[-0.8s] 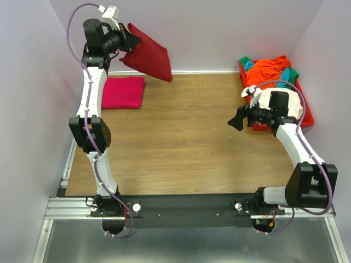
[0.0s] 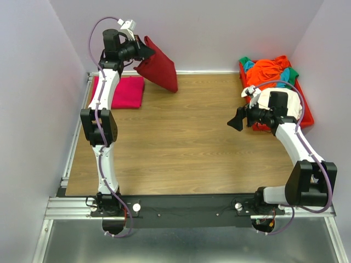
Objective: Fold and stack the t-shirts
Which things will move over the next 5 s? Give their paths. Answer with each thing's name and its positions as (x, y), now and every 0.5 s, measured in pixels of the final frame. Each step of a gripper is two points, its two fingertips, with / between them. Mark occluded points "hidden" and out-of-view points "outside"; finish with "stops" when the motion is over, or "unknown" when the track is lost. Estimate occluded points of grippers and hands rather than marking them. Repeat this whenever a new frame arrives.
dark red folded t-shirt: (159, 66) (155, 67) (152, 71) (150, 73) (150, 67) (145, 70) (139, 76) (128, 79) (120, 80) (118, 79) (117, 83)
robot's left gripper: (153, 50)/(153, 50) (154, 51)/(154, 51) (147, 55)/(147, 55) (143, 56)/(143, 56) (146, 51)/(146, 51) (137, 53)/(137, 53) (131, 63)/(131, 63) (115, 64)/(115, 64) (102, 66)/(102, 66) (99, 65)/(99, 65) (96, 64)/(96, 64)

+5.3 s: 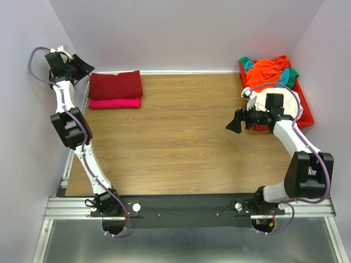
robot's left gripper: (87, 71)/(92, 68) (103, 61)/(109, 60) (134, 74)/(143, 76) (135, 84)/(144, 87) (138, 91)/(139, 92) (134, 85)/(134, 85) (128, 80)/(128, 80) (141, 95)/(145, 96) (133, 66)/(138, 67) (138, 78)/(138, 78) (139, 83)/(140, 83)

